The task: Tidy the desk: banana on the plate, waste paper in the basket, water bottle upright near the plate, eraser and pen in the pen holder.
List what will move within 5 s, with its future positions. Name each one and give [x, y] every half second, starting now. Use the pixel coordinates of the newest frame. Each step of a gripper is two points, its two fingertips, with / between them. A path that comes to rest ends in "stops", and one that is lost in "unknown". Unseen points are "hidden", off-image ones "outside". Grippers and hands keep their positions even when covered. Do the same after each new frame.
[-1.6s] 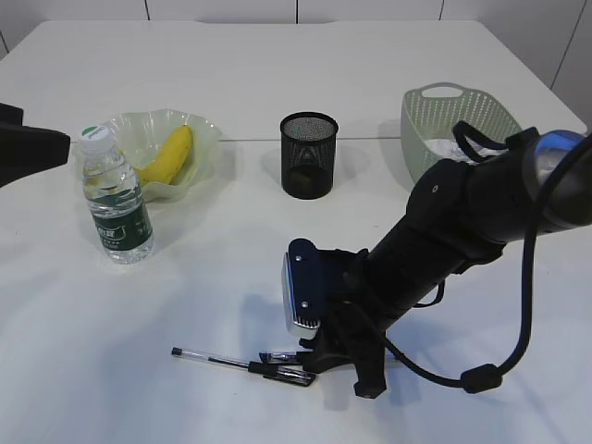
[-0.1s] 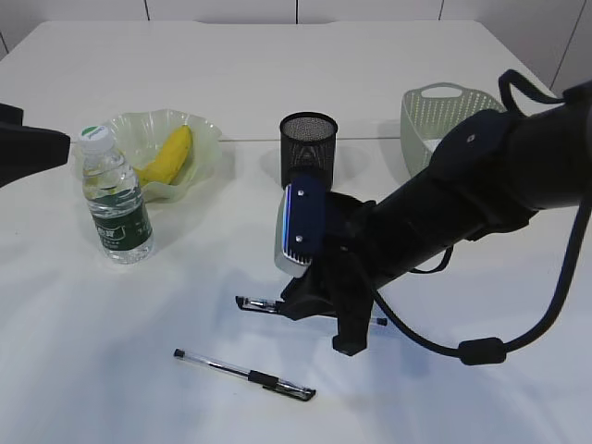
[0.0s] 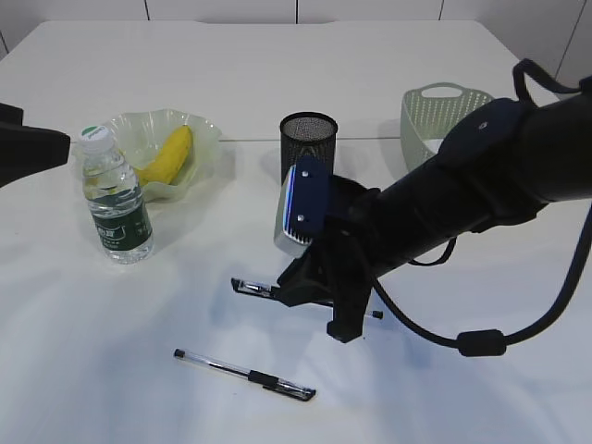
clear pen with black cap: [307, 300] [316, 237] [324, 175] [326, 123] [309, 95] [290, 75] [289, 85] [290, 98] [293, 119] [297, 137] [299, 141]
robot's right gripper: [283, 300]/[283, 294] [288, 202]/[290, 197] [303, 133]/[306, 129] [316, 97]/[319, 93] [299, 81]/[301, 78] [279, 62]/[281, 60] [268, 71]/[271, 69] [281, 85]/[283, 83] [281, 90]/[286, 85] [276, 91]/[289, 81] [285, 48]/[299, 38]

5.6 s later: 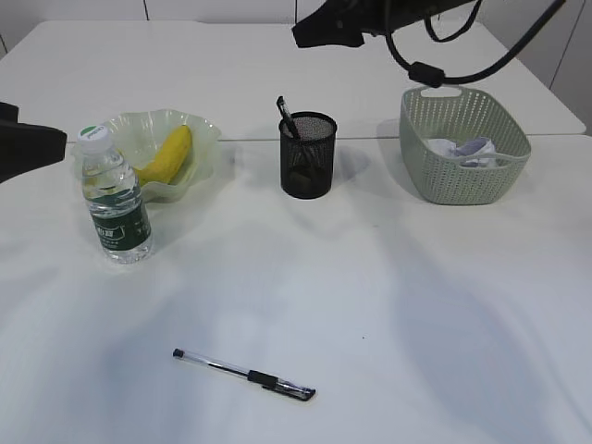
robot's left gripper: [17, 122]/[56, 143] [29, 129]/[65, 151] [39, 135]/[72, 158] outside/[34, 106] outside outside outside [10, 249]/[35, 284] [108, 236]/[119, 270] [187, 285]/[177, 329] [222, 309]/[204, 356]
robot's right gripper: [300, 37]/[313, 29] [332, 36]/[345, 32] [386, 19]/[405, 14] [394, 58]/[413, 53] [407, 51]/[426, 46] [401, 38]/[420, 34] [394, 79]/[411, 74] [407, 28]/[424, 23] [419, 50]/[434, 43] [503, 45]/[518, 27] [561, 51]/[575, 28]

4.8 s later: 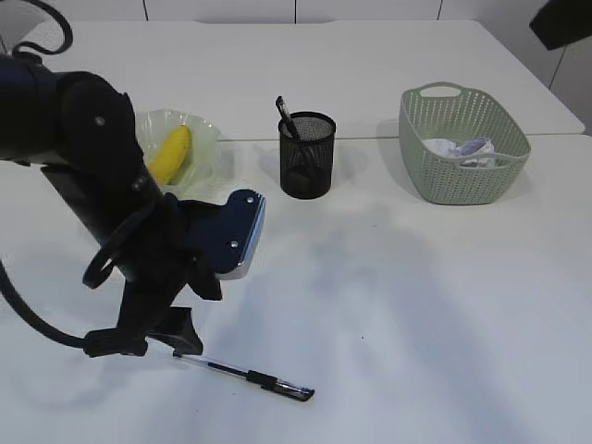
clear pen with black cap: [244, 375] [244, 375] [244, 375] [244, 375] [246, 371] [247, 373] [263, 352] [305, 287] [330, 271] [356, 288] [366, 272]
robot's left gripper: [213, 299]/[196, 344] [247, 315]/[231, 363] [266, 334]/[251, 381] [265, 344]/[250, 391] [261, 356]/[254, 378] [259, 375]/[257, 382] [262, 371]/[261, 375] [311, 285]/[311, 288] [339, 225]/[340, 228] [352, 165]/[352, 166] [338, 144]/[338, 144]
robot's right gripper: [545, 30]/[559, 8] [562, 80]/[575, 59] stops

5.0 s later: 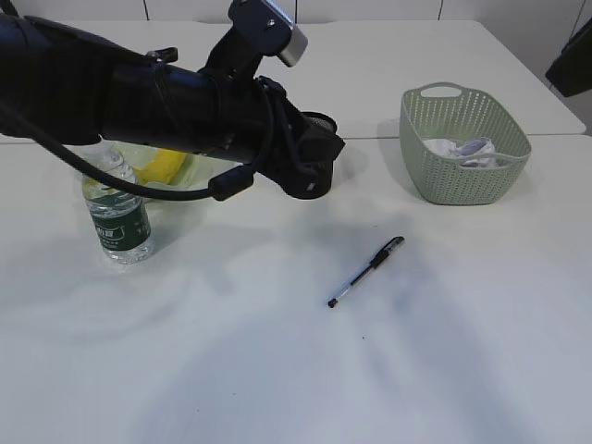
clear pen with black cap: [366, 272] [366, 272] [366, 272] [366, 272] [366, 272] [366, 272] [366, 272] [366, 272] [366, 272] [367, 267] [381, 249]
robot's left gripper: [338, 144]/[338, 144] [333, 140]/[354, 155] [348, 182]/[376, 196] [366, 203]/[393, 218] [240, 121]/[272, 132] [123, 116]/[159, 123] [125, 112]/[161, 120] [132, 113]/[167, 122] [143, 114]/[175, 123] stops
robot's right gripper: [562, 79]/[574, 60] [559, 78]/[571, 60] [558, 78]/[570, 60] [554, 77]/[567, 59] [494, 56]/[514, 53] [401, 178]/[441, 182] [350, 237]/[384, 249] [354, 257]/[387, 268] [355, 256]/[387, 266] [364, 260]/[391, 266] [377, 265]/[383, 266]

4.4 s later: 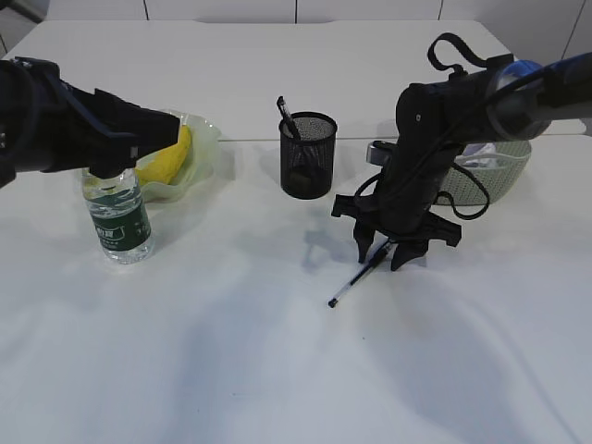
clear pen with black cap: [364, 271] [378, 253] [392, 235] [406, 205] [417, 132] [395, 72] [374, 62] [354, 55] [335, 59] [320, 66] [311, 75]
robot's left gripper: [144, 114]/[175, 124] [144, 115]/[175, 124] [144, 115]/[175, 125] [135, 114]/[167, 124] [92, 82]/[127, 90] [11, 41]/[51, 44] outside/[8, 52] outside outside stops
robot's right gripper: [361, 259]/[390, 266] [376, 265]/[383, 266] [381, 265]/[386, 265] [398, 196]/[403, 196] [407, 114]/[412, 113] [387, 56]/[392, 55] [369, 12]/[374, 11] [348, 30]/[353, 29] [335, 50]/[339, 49] [318, 51]/[322, 51] [310, 63]/[314, 63]

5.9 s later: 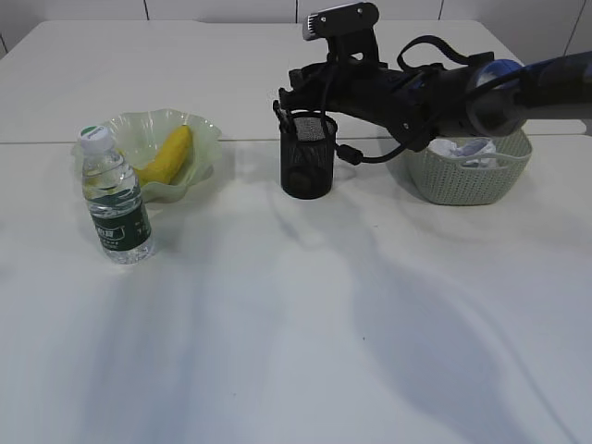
robot's left gripper: outside outside outside outside outside outside [33, 190]/[62, 189] [19, 245]/[37, 226] outside outside outside
robot's right gripper: [294, 79]/[311, 73] [306, 65]/[324, 59] [351, 18]/[372, 10] [369, 19]/[391, 11] outside outside outside outside stops

